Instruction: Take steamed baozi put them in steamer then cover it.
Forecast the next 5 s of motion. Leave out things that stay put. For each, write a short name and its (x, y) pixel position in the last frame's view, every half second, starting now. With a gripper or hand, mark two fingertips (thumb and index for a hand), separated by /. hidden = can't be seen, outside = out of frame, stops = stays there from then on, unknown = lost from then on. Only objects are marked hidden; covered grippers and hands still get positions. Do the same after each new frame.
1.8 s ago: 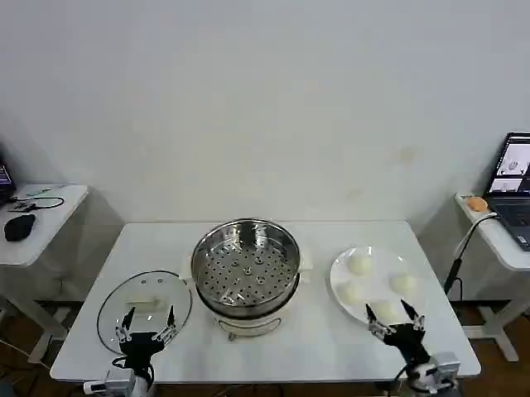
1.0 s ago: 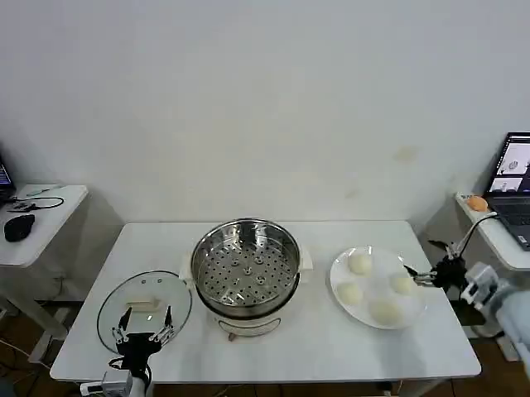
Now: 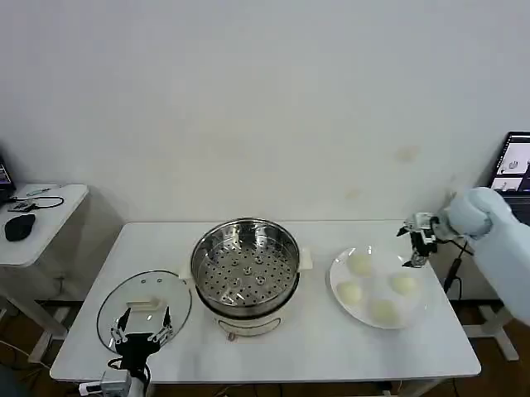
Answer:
white baozi: (359, 264) (359, 264) (359, 264) (359, 264) (359, 263) (364, 256) (352, 217) (298, 205) (253, 214) (244, 236) (245, 243)
robot's left gripper: (134, 303)/(167, 302) (134, 305)/(167, 304) (135, 308)/(168, 307) (135, 309)/(168, 308) (135, 309)/(168, 308) (137, 309)/(170, 307) (137, 307)/(170, 306) (133, 310)/(167, 308) (130, 314)/(164, 311) (133, 316)/(166, 313) (134, 319)/(167, 316)
robot's right gripper: (390, 266)/(385, 242) (372, 272)/(367, 249) (360, 275)/(355, 253) (361, 276)/(357, 254) (360, 274)/(358, 256) (366, 260)/(364, 244) (342, 211)/(339, 193) (280, 205)/(268, 188) (255, 229)/(235, 220) (256, 246)/(235, 242) (258, 249)/(238, 246)

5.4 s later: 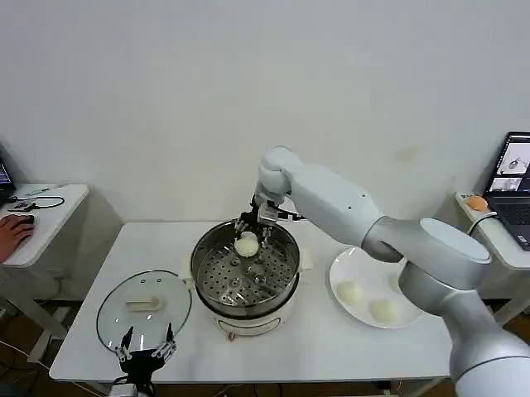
white baozi: (350, 293) (350, 293) (350, 293) (350, 293) (350, 293) (350, 293) (350, 293) (350, 293) (350, 292) (349, 291) (353, 279)
human hand: (2, 222)/(15, 215) (2, 221)/(15, 214) (2, 220)/(16, 213) (2, 221)/(15, 215) (2, 221)/(15, 215) (2, 222)/(14, 215) (2, 222)/(14, 216) (2, 222)/(14, 215) (2, 222)/(15, 215) (2, 222)/(15, 215) (0, 224)/(4, 218)
robot's left gripper: (137, 321)/(170, 318) (137, 320)/(170, 317) (139, 314)/(171, 312) (140, 307)/(173, 306) (141, 305)/(175, 304) (139, 309)/(172, 307) (139, 309)/(172, 308) (139, 311)/(171, 309) (138, 312)/(170, 310) (139, 313)/(171, 311) (137, 309)/(169, 307)
robot's right gripper: (255, 247)/(236, 243) (256, 244)/(231, 237) (255, 219)/(231, 202) (319, 220)/(306, 192) (355, 273)/(349, 246) (361, 299)/(355, 273) (360, 300)/(355, 276) (356, 306)/(350, 282) (350, 307)/(345, 284) (350, 303)/(346, 286) (351, 278)/(349, 260)

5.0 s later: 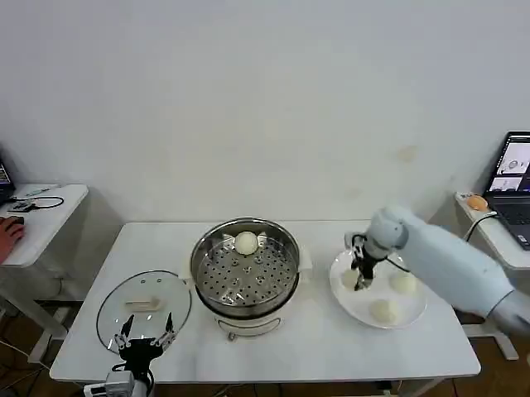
white baozi: (353, 279) (333, 218) (284, 234) (234, 250) (222, 266) (219, 272) stops
robot's left gripper: (137, 309)/(169, 307) (133, 304)/(167, 302) (130, 301)/(164, 299) (127, 300)/(161, 297) (128, 299)/(162, 297) (132, 301)/(166, 299) (133, 303)/(167, 301) (137, 307)/(170, 305) (139, 313)/(173, 311) stops
robot's right gripper: (351, 278)/(349, 260) (317, 225)/(314, 205) (253, 238)/(249, 218) (221, 268)/(217, 248) (220, 281)/(217, 262) (219, 282)/(214, 258) (257, 254)/(251, 228) (339, 260)/(331, 232) (380, 299)/(372, 272) (390, 317)/(382, 291) (387, 321)/(380, 296)

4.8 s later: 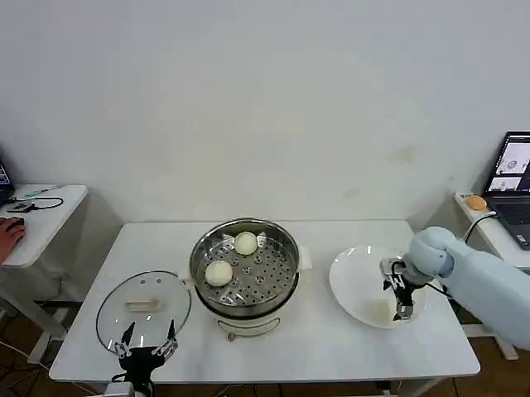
white baozi: (384, 311) (384, 311) (384, 310) (361, 277) (337, 243) (296, 218) (257, 245) (245, 272) (241, 286) (241, 290) (241, 292)
robot's right gripper: (388, 320)/(381, 295) (386, 324)/(378, 299) (385, 321)/(380, 304) (387, 311)/(383, 294) (353, 250)/(349, 232) (285, 235)/(273, 218) (259, 259)/(241, 249) (255, 282)/(235, 277) (252, 294)/(232, 290) (254, 299)/(233, 296) (259, 295)/(229, 289)

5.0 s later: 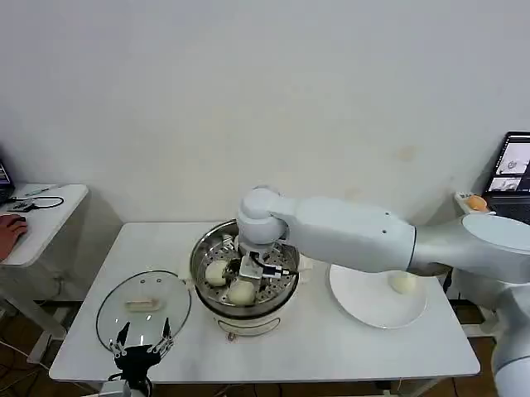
white baozi: (403, 283) (403, 283) (403, 283) (403, 283) (403, 283) (403, 283) (403, 283) (403, 283) (403, 278) (395, 258) (348, 220)
robot's left gripper: (133, 316)/(166, 313) (135, 313)/(168, 310) (139, 308)/(173, 306) (139, 308)/(173, 306) (137, 312)/(171, 310) (138, 316)/(172, 314) (139, 317)/(173, 315) (139, 319)/(172, 317) (140, 319)/(173, 317) (139, 313)/(172, 311) (137, 309)/(172, 307)
robot's right gripper: (259, 295)/(229, 289) (275, 258)/(248, 242) (346, 246)/(335, 219) (392, 282)/(386, 255) (400, 295)/(395, 270) (399, 292)/(395, 268) (403, 294)/(398, 270) (403, 293)/(399, 273) (403, 288)/(400, 273) (399, 263)/(397, 248) (333, 219)/(333, 201)

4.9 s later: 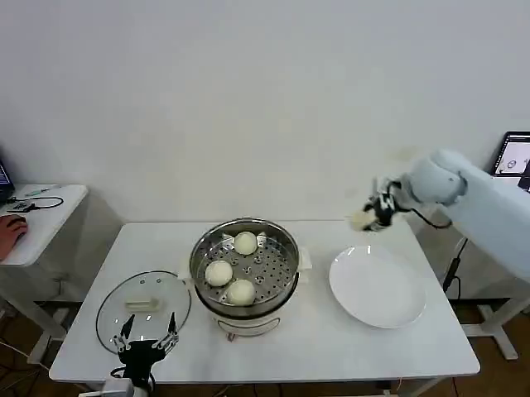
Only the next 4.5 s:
white baozi: (362, 220) (291, 222) (264, 244) (268, 261) (273, 266) stops
robot's left gripper: (138, 309)/(172, 307) (129, 305)/(165, 303) (126, 298)/(163, 296) (127, 299)/(164, 296) (127, 299)/(164, 296) (122, 297)/(160, 294) (120, 282)/(158, 279) (112, 281)/(153, 279) (112, 286)/(152, 285) (103, 276)/(141, 283)
robot's right gripper: (350, 226)/(350, 208) (274, 222)/(274, 203) (261, 261)/(259, 243) (271, 273)/(269, 256) (275, 276)/(271, 250) (274, 240)/(274, 211) (299, 174)/(319, 143) (346, 213)/(376, 198) (364, 280)/(394, 274) (368, 291)/(397, 285)

